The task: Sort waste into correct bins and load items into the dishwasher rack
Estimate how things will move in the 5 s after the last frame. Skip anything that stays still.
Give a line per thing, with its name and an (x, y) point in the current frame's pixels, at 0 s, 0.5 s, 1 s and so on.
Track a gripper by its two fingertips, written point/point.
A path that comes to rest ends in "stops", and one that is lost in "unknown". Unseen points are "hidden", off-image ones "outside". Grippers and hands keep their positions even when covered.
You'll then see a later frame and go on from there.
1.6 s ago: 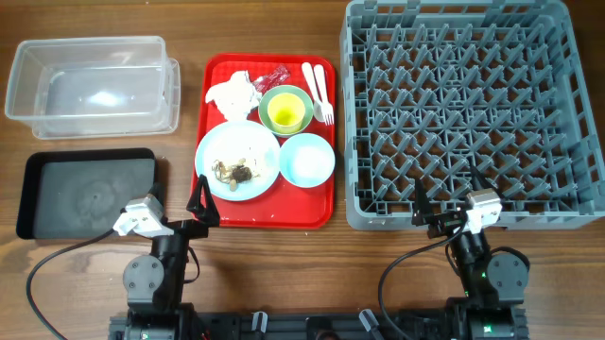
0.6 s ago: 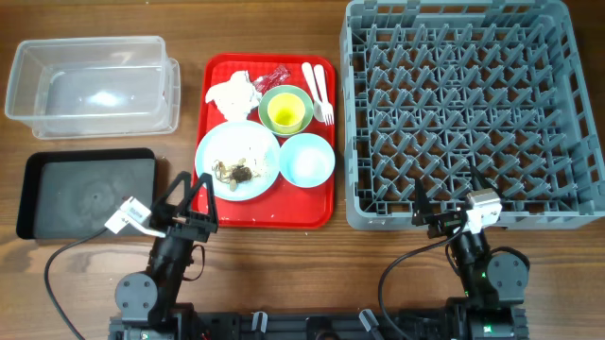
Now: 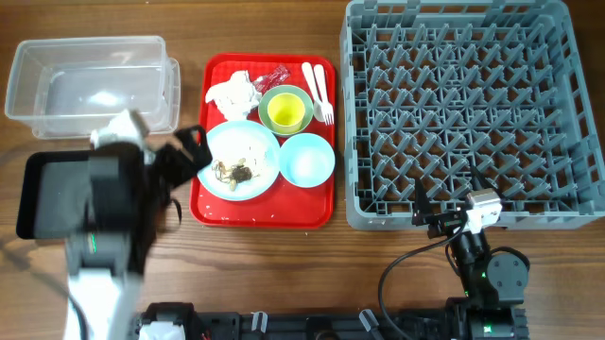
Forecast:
small crumpled white napkin: (231, 94) (231, 94) (231, 94) (231, 94) (231, 94) (235, 95) (232, 82) (226, 66) (192, 60) (153, 79) (113, 98)
robot's left gripper: (162, 154)/(201, 129) (189, 118)/(230, 94) (188, 75)/(230, 52) (214, 70)/(237, 57) (219, 88)/(239, 72) (225, 93)/(246, 75) (239, 89)/(245, 84) (227, 66)/(227, 66) (153, 48)/(154, 47) (83, 89)/(100, 43) (198, 89)/(228, 53)

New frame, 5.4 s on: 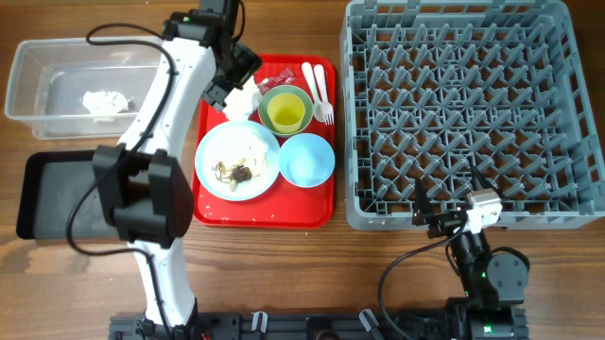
large crumpled white napkin: (235, 95) (238, 97) (238, 98) (238, 93) (211, 74) (140, 82) (102, 92) stops
robot's left gripper: (225, 102)/(250, 74) (236, 112)/(260, 82) (242, 110)/(256, 92) (244, 105)/(244, 105) (204, 63)/(204, 63) (95, 65)/(100, 49) (108, 93)/(122, 53) (208, 88)/(232, 54) (242, 94)/(262, 65) (258, 101)/(278, 76) (251, 100)/(268, 80)

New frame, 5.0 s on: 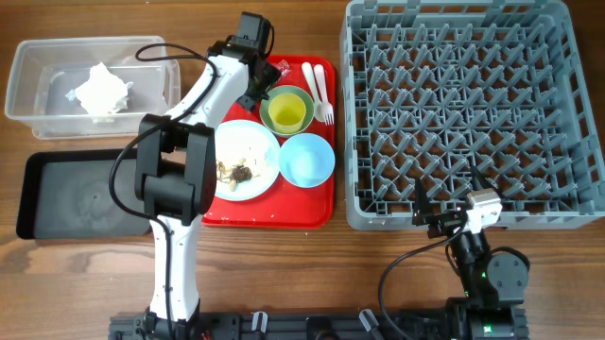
red plastic wrapper: (267, 79) (264, 76) (264, 76) (264, 76) (264, 76) (264, 76) (264, 76) (260, 72) (226, 29) (117, 59) (74, 112)
robot's left gripper: (251, 100)/(268, 80) (245, 93)/(247, 91) (244, 93)/(245, 92) (227, 73)/(264, 54) (234, 62)/(273, 72) (239, 69)/(272, 83) (242, 68)/(271, 81) (251, 74)/(251, 74) (234, 49)/(234, 49) (105, 53)/(106, 47) (85, 101)/(80, 52)

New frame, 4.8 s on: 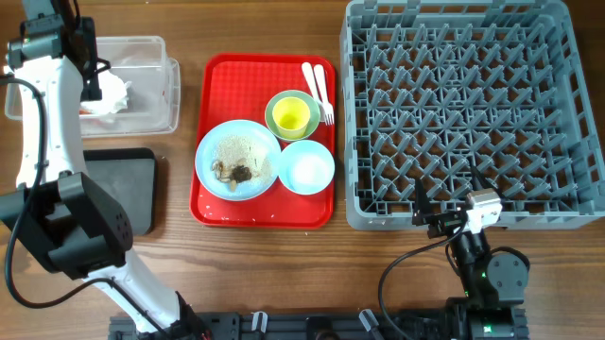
robot's left gripper: (85, 89)/(80, 39) (65, 117)/(58, 59) (58, 163)/(54, 102) (25, 200)/(8, 142) stops
robot's right gripper: (419, 179)/(470, 168) (419, 179)/(470, 168) (419, 179)/(470, 168) (419, 179)/(470, 168) (430, 173)/(490, 158) (433, 204)/(516, 179) (374, 120)/(387, 41) (284, 68)/(313, 32) (243, 63)/(289, 34) (225, 52)/(270, 29) (236, 99)/(268, 84)

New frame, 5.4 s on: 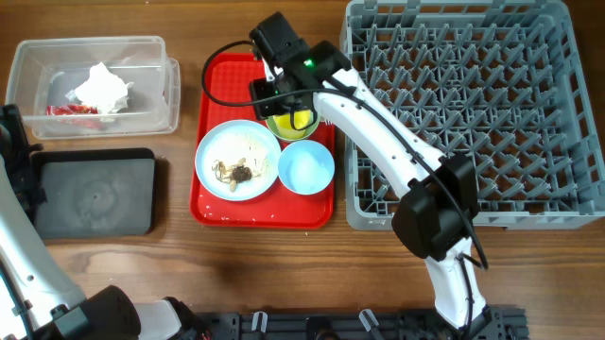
yellow cup: (291, 115) (291, 115) (291, 115) (291, 115) (291, 115) (291, 113) hidden (477, 49) (459, 35) (457, 42) (462, 48)
robot's right gripper: (257, 108)/(282, 102) (261, 117)/(281, 113) (263, 120)/(281, 116) (265, 119)/(278, 117) (269, 123)/(279, 121) (274, 115)/(274, 115) (391, 14)/(391, 15) (479, 38)/(479, 38) (472, 28)/(472, 28) (469, 32)/(469, 33) (466, 45)/(465, 46)

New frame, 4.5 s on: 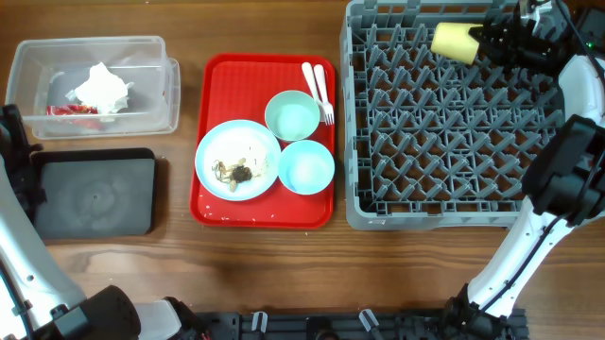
yellow cup: (457, 42) (462, 48) (468, 54) (470, 61) (471, 67) (471, 70) (471, 72) (475, 76) stops
robot's right gripper: (469, 32)/(469, 33) (466, 45)/(465, 46) (490, 54)/(490, 60) (518, 40)/(522, 47) (453, 19)/(453, 19) (467, 38)/(467, 38) (470, 53)/(471, 53) (484, 61)/(484, 61) (363, 21)/(391, 22) (254, 103)/(288, 91) (255, 121)/(272, 114)

